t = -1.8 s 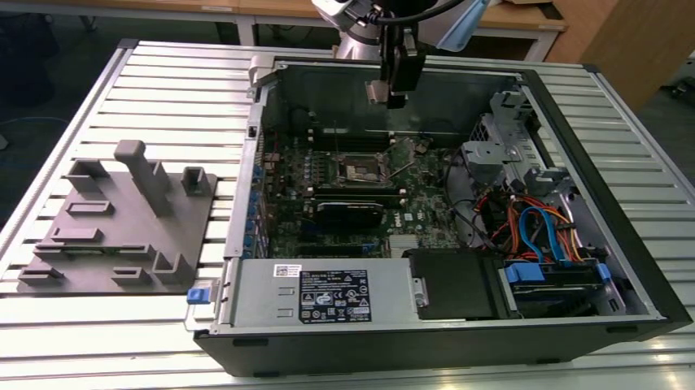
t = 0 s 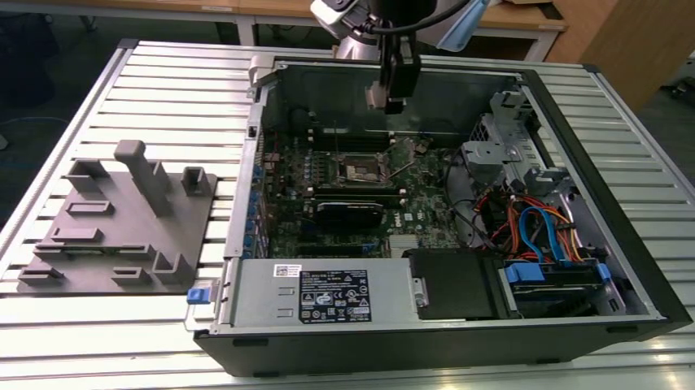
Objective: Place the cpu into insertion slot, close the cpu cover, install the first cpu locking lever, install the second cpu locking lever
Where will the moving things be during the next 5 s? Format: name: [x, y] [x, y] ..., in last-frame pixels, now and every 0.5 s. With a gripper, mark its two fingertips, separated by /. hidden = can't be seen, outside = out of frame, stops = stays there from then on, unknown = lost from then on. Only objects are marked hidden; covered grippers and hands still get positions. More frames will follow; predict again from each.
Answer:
silver square CPU: [386, 97] [385, 99] [385, 100] [385, 101] [384, 102] [384, 105] [383, 108] [382, 111] stops
gripper: [390, 123]/[385, 101] [389, 125]/[385, 103] [389, 126]/[385, 104] [389, 126]/[385, 104] [389, 126]/[385, 104] [389, 127]/[384, 105] [388, 132]/[384, 110] [387, 137]/[382, 115] stops

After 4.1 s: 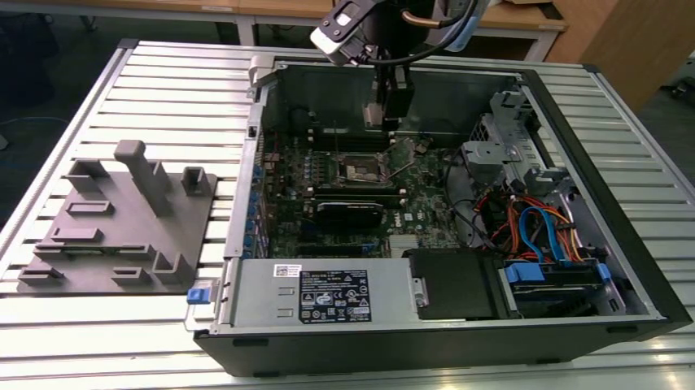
silver square CPU: [381, 115] [381, 115] [381, 115] [381, 115] [381, 115] [381, 118] [379, 123] [377, 127] [376, 132] [374, 136] [372, 140]
gripper: [386, 139]/[382, 117] [386, 139]/[382, 117] [386, 139]/[382, 117] [386, 139]/[382, 117] [386, 140]/[382, 118] [385, 143]/[382, 121] [384, 147]/[380, 125] [383, 151]/[379, 130] [382, 155]/[378, 134] [381, 159]/[377, 138] [379, 162]/[375, 141]

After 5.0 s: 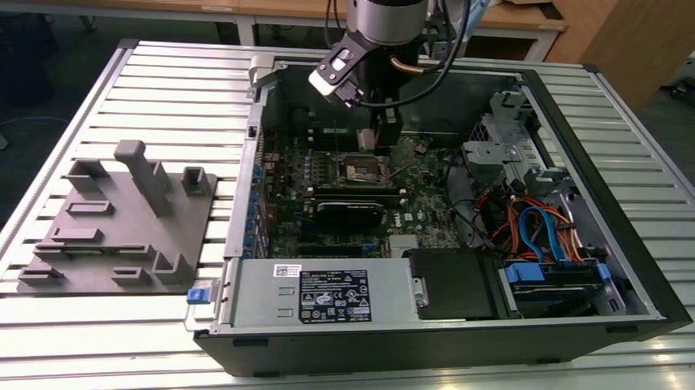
silver square CPU: [372, 140] [371, 142] [370, 145] [369, 147] [369, 147] [369, 148] [369, 150] [368, 153] [368, 156] stops
gripper: [379, 162]/[375, 141] [377, 165]/[374, 144] [376, 168]/[373, 147] [376, 171]/[372, 150] [375, 171]/[372, 150] [375, 171]/[372, 150] [375, 173]/[372, 152] [374, 176]/[371, 155] stops

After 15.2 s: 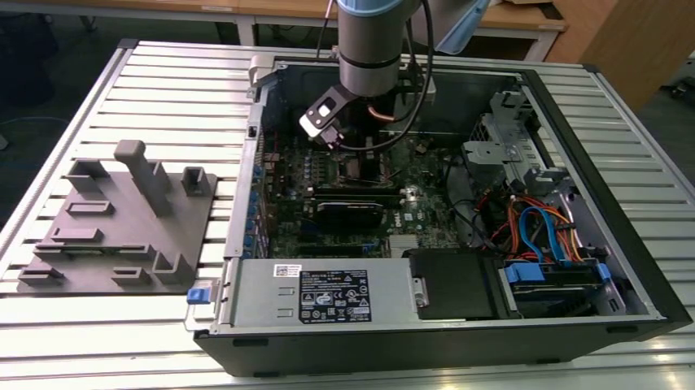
gripper: [365, 189]/[363, 166] [365, 187]/[363, 165] [365, 188]/[363, 165] [365, 189]/[363, 166] [365, 188]/[363, 166] [366, 184]/[363, 162] [365, 177]/[364, 167] stops

